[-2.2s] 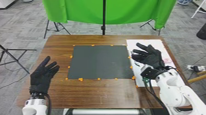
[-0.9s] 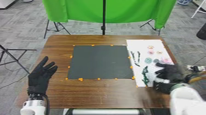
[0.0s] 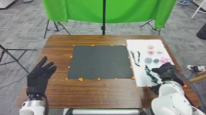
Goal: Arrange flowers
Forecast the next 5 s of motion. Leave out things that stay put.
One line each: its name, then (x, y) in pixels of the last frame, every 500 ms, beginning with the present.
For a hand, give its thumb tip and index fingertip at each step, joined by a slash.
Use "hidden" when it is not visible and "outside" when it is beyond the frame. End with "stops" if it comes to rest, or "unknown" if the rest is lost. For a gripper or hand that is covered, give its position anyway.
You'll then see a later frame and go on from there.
green leafy sprig: (151, 75) (151, 75) hidden hidden hidden (106, 60) (85, 57) hidden (83, 68) stops
left black-gloved robot hand: (45, 57)/(53, 63) (45, 57)/(53, 63) (44, 57)/(52, 63) (43, 56)/(51, 62) (41, 55)/(48, 61) (39, 50)/(47, 57) (41, 44)/(49, 51) (44, 41)/(52, 48) (44, 40)/(52, 47) (43, 45)/(51, 52) (41, 53)/(49, 59)
right black-gloved robot hand: (152, 70)/(160, 73) (148, 75)/(154, 76) (146, 75)/(150, 74) (144, 75)/(147, 73) (133, 70)/(136, 67) (102, 63)/(105, 59) (83, 63)/(85, 59) (82, 67)/(84, 64) (79, 65)/(83, 63) (79, 64)/(85, 61) (85, 64)/(93, 62)

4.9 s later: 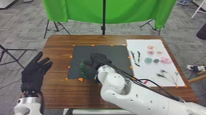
thin branched sprig with buds: (169, 77) (169, 77) (169, 77) (169, 77) (169, 77) (169, 77) (169, 77) (169, 77) (150, 73) (126, 68) (100, 68)
left black-gloved robot hand: (41, 52)/(49, 58) (41, 56)/(49, 62) (42, 56)/(50, 62) (42, 55)/(50, 60) (41, 56)/(48, 63) (40, 56)/(48, 62) (39, 56)/(47, 61) (39, 55)/(47, 61) (37, 55)/(45, 61) (35, 55)/(44, 61) (36, 53)/(45, 59)
right black-gloved robot hand: (84, 62)/(91, 61) (92, 71)/(98, 68) (82, 75)/(88, 71) (78, 79)/(84, 74) (112, 58)/(119, 56) (168, 62)/(176, 61) (171, 73)/(179, 71) (168, 76)/(172, 73) (151, 72)/(154, 69) (128, 67)/(130, 63) (98, 65)/(100, 62)

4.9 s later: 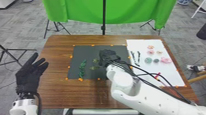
thin branched sprig with buds: (101, 67) (95, 70) (98, 70) (96, 70) stops
left black-gloved robot hand: (36, 53)/(44, 59) (38, 52)/(46, 58) (44, 50)/(51, 56) (46, 49)/(54, 56) (46, 49)/(54, 55) (42, 52)/(49, 58) (41, 55)/(49, 61) stops
right black-gloved robot hand: (99, 64)/(101, 61) (92, 67)/(94, 64) (94, 67)/(96, 64) (91, 67)/(93, 64) (90, 66)/(93, 63) (104, 52)/(110, 48) (141, 44)/(149, 43) (137, 53)/(144, 52) (132, 59)/(137, 57) (130, 58)/(134, 56) (132, 59)/(135, 56)

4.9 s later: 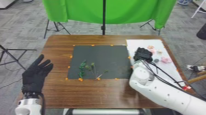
dark forked sprig: (138, 58) (128, 62) (118, 67) (115, 69) (112, 69) stops
left black-gloved robot hand: (42, 55)/(50, 61) (42, 56)/(50, 61) (42, 56)/(50, 62) (43, 55)/(50, 61) (43, 56)/(50, 62) (42, 57)/(49, 62) (40, 57)/(47, 62) (39, 56)/(47, 62) (40, 56)/(47, 62) (38, 55)/(46, 60) (45, 45)/(53, 51)
right black-gloved robot hand: (134, 58)/(137, 56) (125, 61)/(127, 59) (115, 65)/(118, 62) (112, 68)/(115, 64) (111, 67)/(116, 64) (124, 57)/(131, 55) (142, 55)/(149, 52) (146, 58)/(151, 56) (142, 60)/(145, 58) (114, 49)/(117, 46) (74, 53)/(77, 50)

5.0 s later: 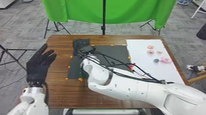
left black-gloved robot hand: (45, 45)/(53, 51) (44, 36)/(51, 43) (44, 37)/(51, 44) (44, 38)/(51, 45) (43, 39)/(51, 46) (40, 48)/(48, 54) (37, 55)/(45, 61) (37, 56)/(45, 61) (37, 56)/(45, 62) (37, 56)/(45, 62) (37, 53)/(45, 59)
right black-gloved robot hand: (74, 53)/(77, 50) (79, 61)/(79, 57) (77, 63)/(77, 59) (75, 66)/(75, 61) (73, 66)/(72, 61) (85, 53)/(87, 47) (130, 47)/(134, 42) (155, 52)/(159, 48) (154, 58)/(158, 55) (153, 61)/(156, 59) (110, 54)/(112, 51)

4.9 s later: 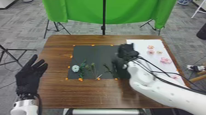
small blue-grey flower: hidden (79, 47) hidden hidden hidden hidden (82, 60) stops
large pink flower: (166, 60) (166, 60) (166, 60) (166, 60) (166, 60) (166, 60) (165, 59) (164, 56) (162, 53) (130, 57) (99, 59)
left black-gloved robot hand: (36, 55)/(44, 61) (43, 44)/(51, 50) (43, 44)/(50, 50) (43, 44)/(50, 50) (43, 45)/(50, 51) (43, 53)/(50, 59) (43, 58)/(50, 64) (43, 58)/(50, 64) (43, 58)/(50, 63) stops
right black-gloved robot hand: (117, 55)/(120, 52) (80, 50)/(79, 45) (80, 53)/(80, 49) (80, 56)/(81, 52) (89, 57)/(91, 54) (134, 50)/(139, 46) (160, 47)/(166, 43) (160, 50)/(165, 46) (160, 53)/(163, 49) (127, 60)/(129, 55) (97, 62)/(97, 57)

